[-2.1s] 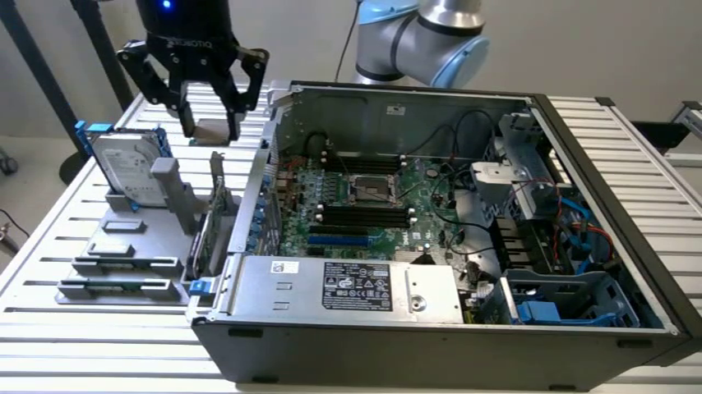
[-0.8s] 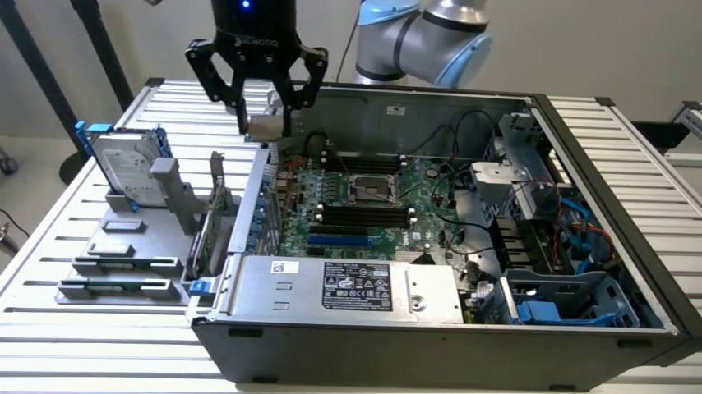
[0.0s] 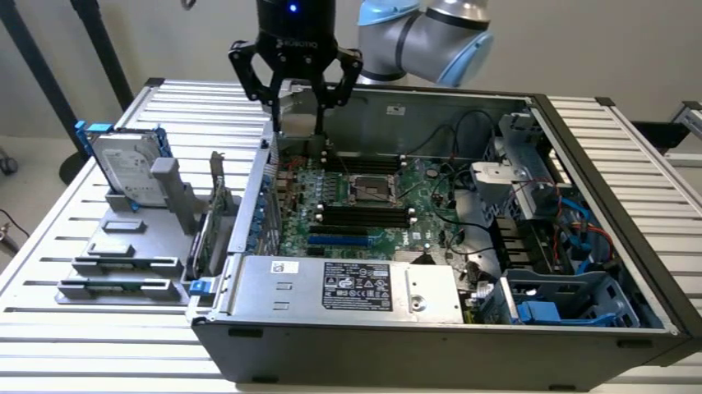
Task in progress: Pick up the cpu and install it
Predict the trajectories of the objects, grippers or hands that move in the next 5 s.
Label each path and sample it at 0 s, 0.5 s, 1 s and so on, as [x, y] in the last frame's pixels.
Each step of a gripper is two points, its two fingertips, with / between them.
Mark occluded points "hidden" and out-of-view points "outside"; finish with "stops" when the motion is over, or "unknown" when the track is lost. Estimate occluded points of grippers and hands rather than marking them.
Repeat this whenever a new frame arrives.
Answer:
square silver CPU: [297, 125] [314, 125] [331, 125] [347, 126] [364, 126] [375, 128] [378, 131] stops
gripper: [314, 131]/[278, 129] [332, 131]/[297, 129] [349, 131]/[315, 129] [364, 131]/[332, 129] [378, 131]/[347, 129] [390, 132]/[360, 131] [393, 135]/[364, 134] stops

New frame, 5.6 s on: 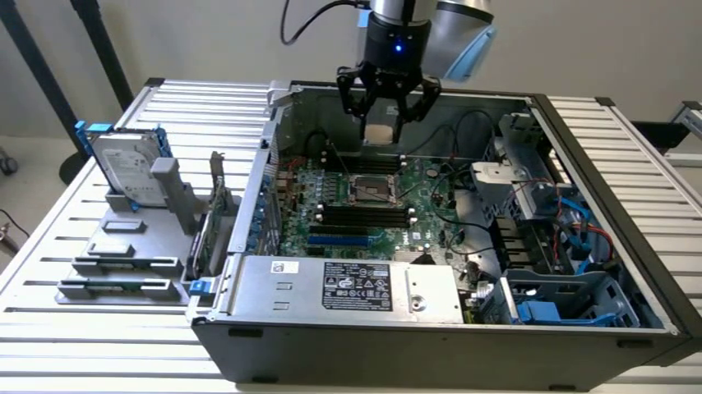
square silver CPU: [378, 135] [378, 135] [377, 137] [377, 138] [377, 140] [376, 142] [376, 143] [376, 146] [375, 149] stops
gripper: [393, 140]/[363, 137] [392, 142]/[363, 137] [392, 144]/[363, 138] [391, 146]/[363, 138] [391, 148]/[364, 139] [390, 150]/[364, 139] [389, 152]/[365, 140] [388, 155]/[365, 142] [387, 158]/[366, 144] [386, 162]/[367, 146] [385, 165]/[368, 148]

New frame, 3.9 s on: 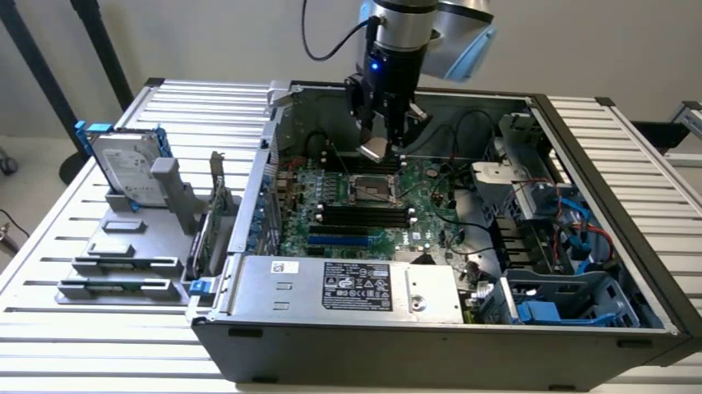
square silver CPU: [375, 149] [375, 152] [375, 154] [375, 157] [375, 160] [375, 162] [376, 165] [377, 167] [377, 169] stops
gripper: [387, 158]/[366, 144] [386, 161]/[367, 146] [385, 164]/[367, 148] [384, 167]/[368, 151] [382, 171]/[369, 153] [381, 174]/[370, 156] [380, 178]/[371, 159] [378, 180]/[372, 162] [377, 182]/[373, 163] [375, 183]/[372, 164] [372, 184]/[369, 165]

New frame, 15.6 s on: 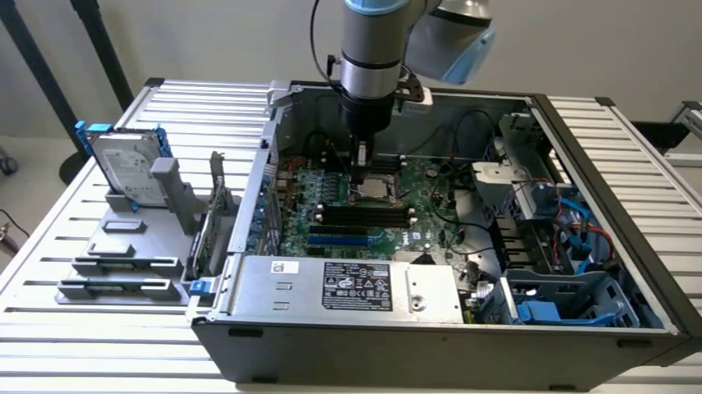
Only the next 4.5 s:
gripper: [358, 184]/[358, 173] [348, 178]/[348, 176] [344, 176]/[344, 176] [344, 176]/[344, 176] [344, 176]/[344, 176] [344, 176]/[344, 176] [349, 176]/[349, 175] [359, 174]/[359, 173] [373, 172]/[373, 172] [388, 169]/[388, 169]

